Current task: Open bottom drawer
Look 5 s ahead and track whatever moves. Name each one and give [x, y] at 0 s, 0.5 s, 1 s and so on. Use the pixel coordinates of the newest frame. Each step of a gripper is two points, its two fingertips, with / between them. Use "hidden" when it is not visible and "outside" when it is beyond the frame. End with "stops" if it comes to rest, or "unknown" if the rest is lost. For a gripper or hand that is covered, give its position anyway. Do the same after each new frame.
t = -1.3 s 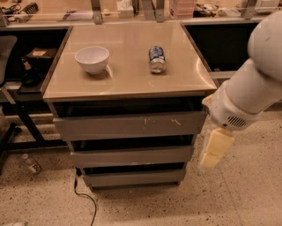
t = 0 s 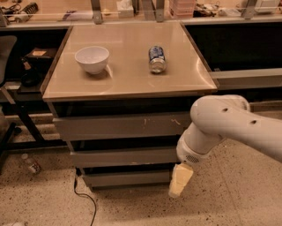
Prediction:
robot gripper with yellow fingers: [173, 196]/[178, 172] [168, 201]/[173, 177] [163, 205]/[169, 181] [157, 210]/[164, 186] [151, 215]/[159, 191] [150, 214]/[159, 191] [152, 209]/[161, 187] [153, 205]/[163, 184] [154, 201]/[164, 181] [154, 198]/[165, 179] [156, 195]/[166, 177]

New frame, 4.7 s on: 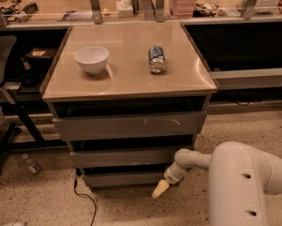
gray drawer: [133, 160] [133, 160] [133, 160] [133, 160] [133, 161] [133, 163] [133, 173] [134, 182] [134, 184] [134, 186] [135, 188]
robot gripper with yellow fingers: [155, 197]/[165, 178] [156, 194]/[167, 176] [158, 192]/[168, 174] [158, 192]/[168, 175] [158, 193]/[167, 175] [158, 196]/[167, 178] [160, 203]/[169, 184] [163, 209]/[171, 190] [163, 212]/[171, 193] [164, 215]/[172, 196] [166, 219]/[174, 199]

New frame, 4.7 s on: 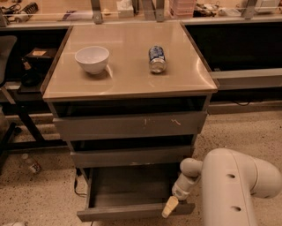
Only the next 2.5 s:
gray drawer: [134, 186] [135, 189] [135, 192] [135, 194] [135, 195] [136, 198]
robot gripper with yellow fingers: [164, 216]/[172, 196] [166, 221]/[174, 201] [168, 224]/[177, 205] [169, 224]/[178, 207] [169, 224]/[178, 208] [171, 224]/[180, 211]

